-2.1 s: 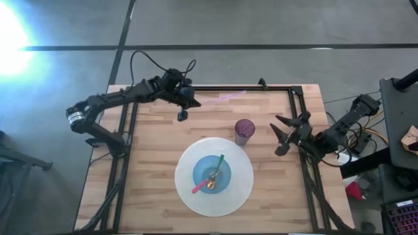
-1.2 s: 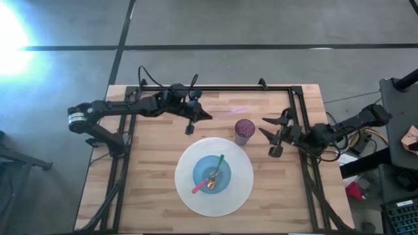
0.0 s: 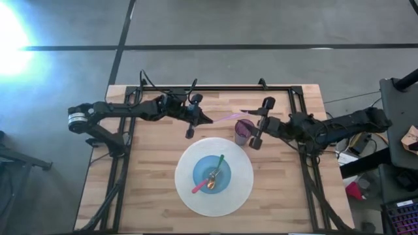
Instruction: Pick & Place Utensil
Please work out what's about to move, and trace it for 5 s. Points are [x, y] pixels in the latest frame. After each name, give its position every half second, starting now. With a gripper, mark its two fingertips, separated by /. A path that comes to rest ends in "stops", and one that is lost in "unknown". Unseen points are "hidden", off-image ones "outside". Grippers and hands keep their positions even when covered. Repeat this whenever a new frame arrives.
pink plastic straw: [230, 117] [230, 117] [230, 116] [230, 116] [234, 115] [253, 110] [266, 107] [262, 113] [258, 118] [254, 122] [251, 123]
robot's left gripper: [213, 122]/[213, 122] [213, 122]/[213, 122] [213, 121]/[213, 121] [213, 121]/[213, 122] [212, 115]/[212, 122] stops
robot's right gripper: [238, 119]/[241, 111] [234, 116]/[236, 109] [235, 113]/[235, 113] [235, 113]/[235, 113] [239, 112]/[239, 112] [259, 106]/[259, 106] [280, 102]/[280, 101] [272, 107]/[272, 107] [265, 108]/[265, 108] [257, 112]/[257, 112] [250, 115]/[250, 115]

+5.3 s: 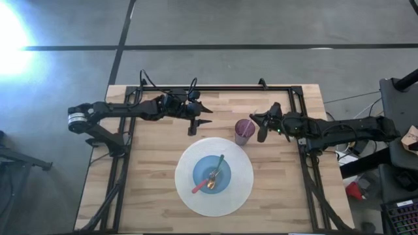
robot's left gripper: [212, 112]/[212, 120] [212, 112]/[212, 120] [212, 113]/[212, 121] [212, 113]/[212, 121] [210, 109]/[210, 118] [199, 103]/[199, 111] [182, 108]/[183, 114] [174, 118]/[174, 118] [171, 131]/[171, 131] [170, 134]/[170, 134] [166, 137]/[166, 137]
robot's right gripper: [249, 115]/[250, 115] [249, 116]/[250, 115] [249, 116]/[251, 112] [250, 113]/[254, 107] [253, 109]/[257, 103] [260, 105]/[265, 98] [274, 105]/[277, 99] [276, 108]/[276, 108] [271, 115]/[271, 115] [278, 114]/[278, 114] [278, 117]/[278, 117]

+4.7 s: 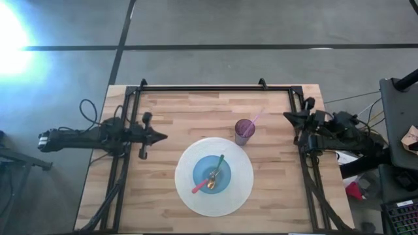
robot's right gripper: [283, 114]/[283, 113] [274, 120]/[274, 120] [268, 130]/[268, 130] [265, 137]/[265, 136] stops

